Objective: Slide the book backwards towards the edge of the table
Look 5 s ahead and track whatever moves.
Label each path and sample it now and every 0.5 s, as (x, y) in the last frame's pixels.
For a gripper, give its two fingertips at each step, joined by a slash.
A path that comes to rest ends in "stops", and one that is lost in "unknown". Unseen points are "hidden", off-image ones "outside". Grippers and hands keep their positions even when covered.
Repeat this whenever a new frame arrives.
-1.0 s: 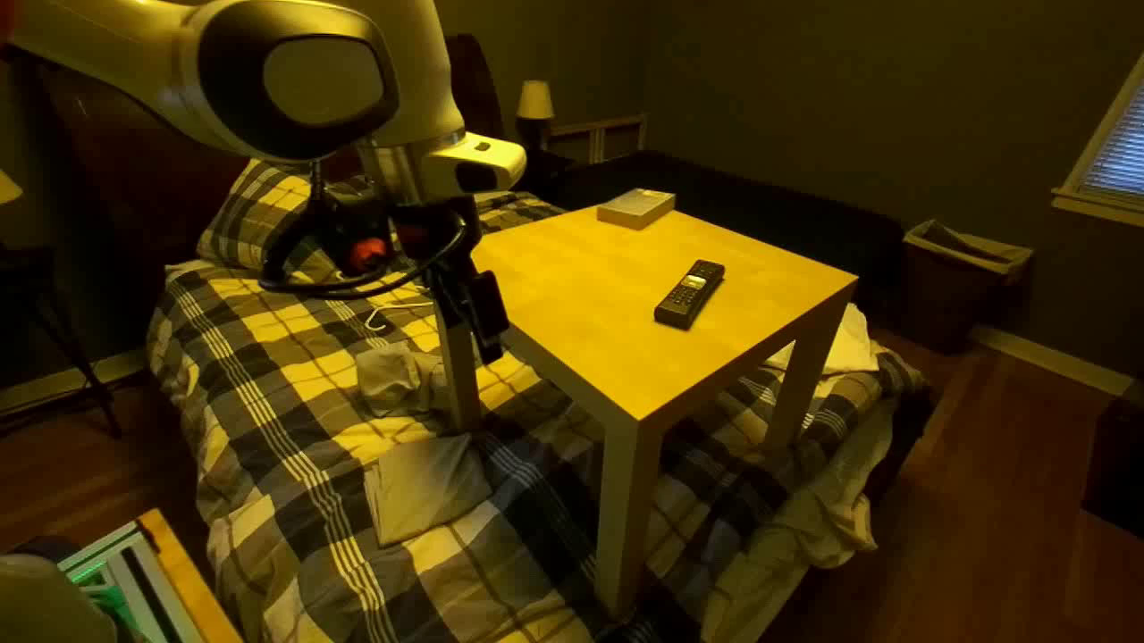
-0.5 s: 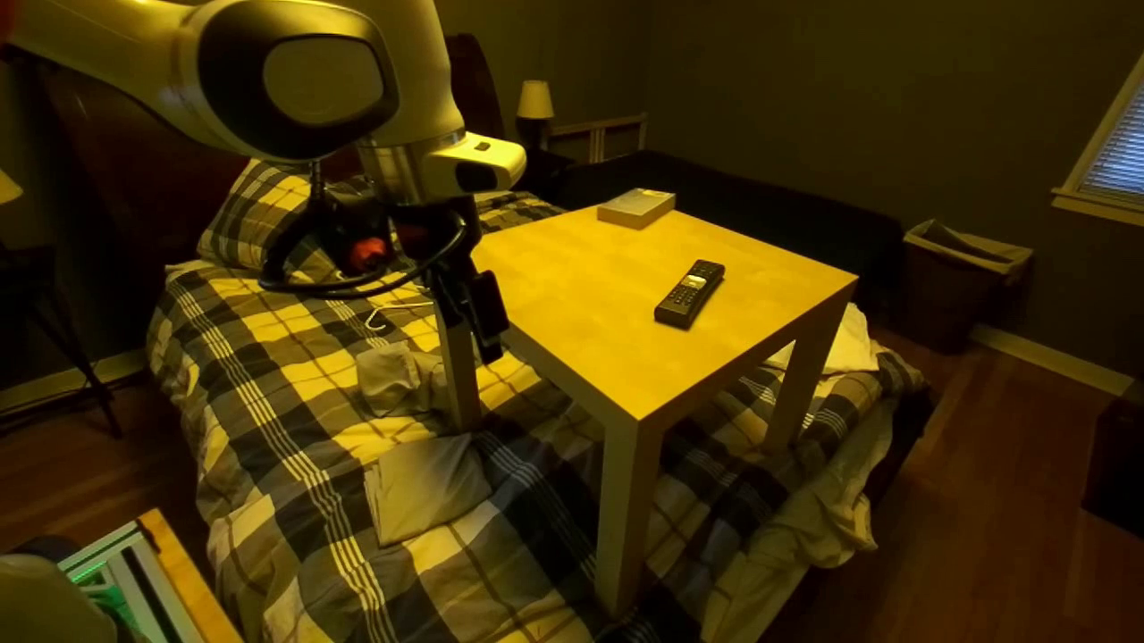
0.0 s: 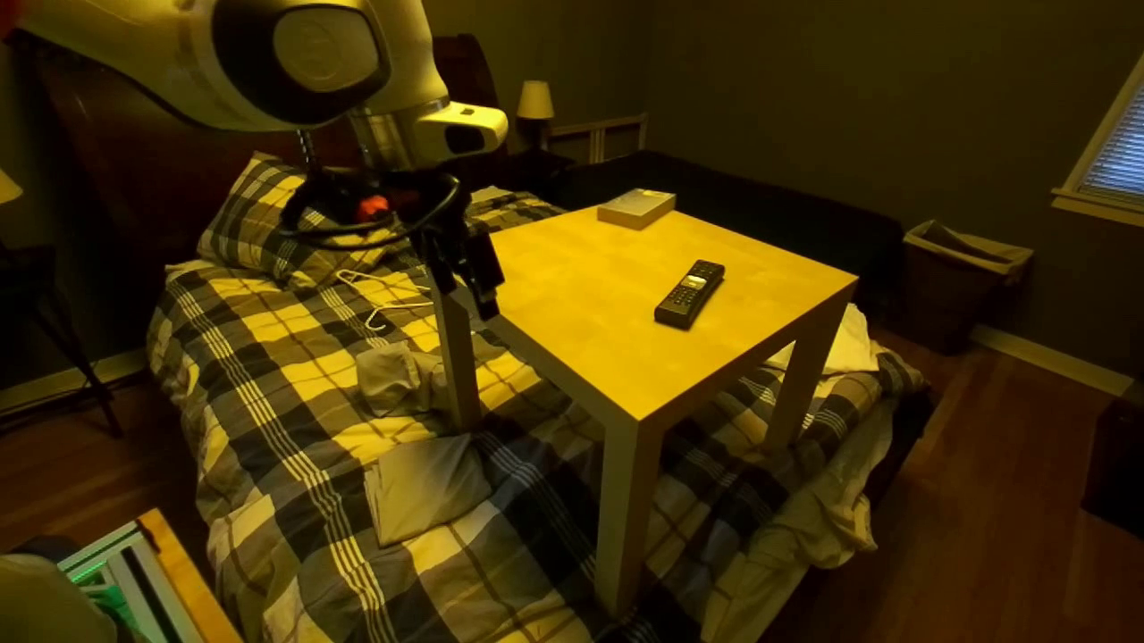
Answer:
gray book: (636, 207) (636, 207) (636, 207) (636, 207) (636, 207) (634, 209) (632, 212) (629, 214) (629, 230) (632, 249) (611, 269)
gripper: (492, 318)/(453, 295) (501, 236)/(464, 224) (566, 207)/(532, 191) (604, 190)/(574, 172) (630, 187)/(605, 171) (643, 204)/(623, 189) (640, 212)/(620, 202) (642, 212)/(620, 210) (655, 236)/(631, 238) (665, 260)/(639, 262) (623, 287)/(595, 289)

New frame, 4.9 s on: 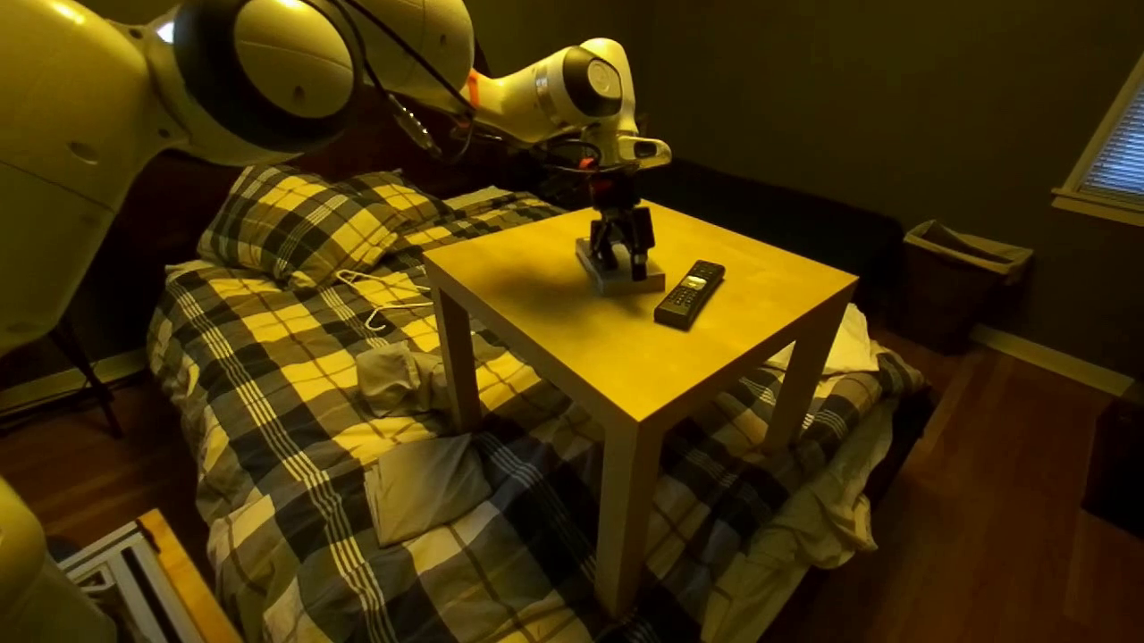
gray book: (618, 266) (592, 278) (566, 290) (545, 300) (545, 301) (544, 303) (536, 309) stops
gripper: (642, 280)/(615, 282) (581, 309)/(553, 308) (554, 322)/(526, 313) (556, 280)/(524, 263) (574, 287)/(539, 266) (577, 294)/(543, 273) (571, 301)/(536, 280) (565, 306)/(533, 284) (563, 304)/(532, 281) (551, 267)/(518, 247) (534, 234)/(493, 218)

